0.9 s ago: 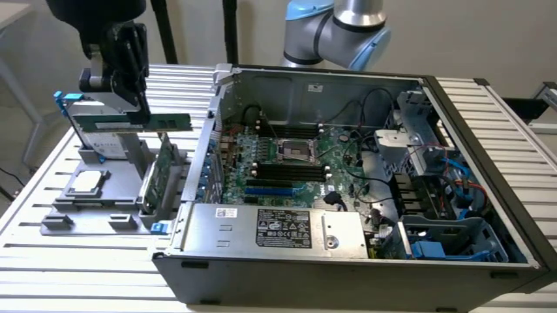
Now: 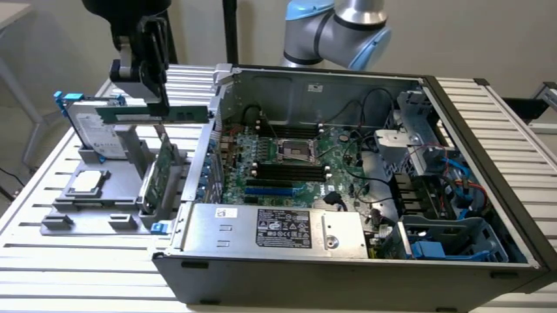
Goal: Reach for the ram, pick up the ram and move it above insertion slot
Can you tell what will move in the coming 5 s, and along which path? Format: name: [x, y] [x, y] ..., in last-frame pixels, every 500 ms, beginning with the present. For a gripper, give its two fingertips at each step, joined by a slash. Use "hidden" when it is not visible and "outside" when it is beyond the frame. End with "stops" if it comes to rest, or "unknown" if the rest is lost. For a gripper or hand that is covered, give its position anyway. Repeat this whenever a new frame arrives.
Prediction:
green RAM stick: [152, 115] [164, 110] [177, 106] [189, 102] [202, 98] [214, 94] [227, 91] [239, 88] [253, 85] [268, 84] [281, 85]
gripper: [187, 114]/[187, 116] [198, 110]/[198, 112] [210, 106]/[210, 107] [222, 102]/[222, 103] [233, 97]/[233, 99] [244, 94]/[244, 95] [255, 90]/[256, 91] [267, 87]/[267, 89] [279, 85]/[280, 87] [292, 85]/[293, 86] [305, 85]/[306, 86]

